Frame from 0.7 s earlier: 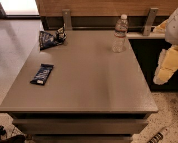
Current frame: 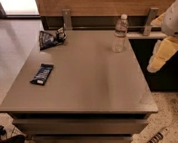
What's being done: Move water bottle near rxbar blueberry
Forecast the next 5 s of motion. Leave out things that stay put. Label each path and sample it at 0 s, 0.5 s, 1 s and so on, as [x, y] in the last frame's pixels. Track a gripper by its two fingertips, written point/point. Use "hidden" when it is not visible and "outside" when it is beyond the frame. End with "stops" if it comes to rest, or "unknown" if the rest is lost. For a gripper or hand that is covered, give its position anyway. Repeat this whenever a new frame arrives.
robot gripper: [151, 70]/[151, 24] [138, 58]/[145, 20] [125, 46]/[139, 16] [125, 47]/[142, 22] [124, 48]/[145, 28] [122, 44]/[143, 25] [117, 40]/[137, 22] [113, 36]/[131, 21] [112, 32]/[122, 25] [112, 31]/[119, 25] [112, 31]/[118, 25]

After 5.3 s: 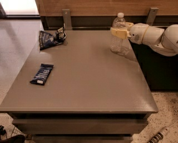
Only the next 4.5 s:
clear plastic water bottle: [118, 33] [115, 32] [103, 39] [89, 48] [73, 53] [60, 56] [57, 58] [57, 59] stops
robot gripper: [111, 30]/[118, 23] [107, 30]/[114, 22] [95, 37]/[102, 28] [79, 46]/[88, 36] [62, 51]/[71, 40] [48, 54]/[57, 43] [47, 57]/[55, 46] [46, 59]/[55, 48] stops

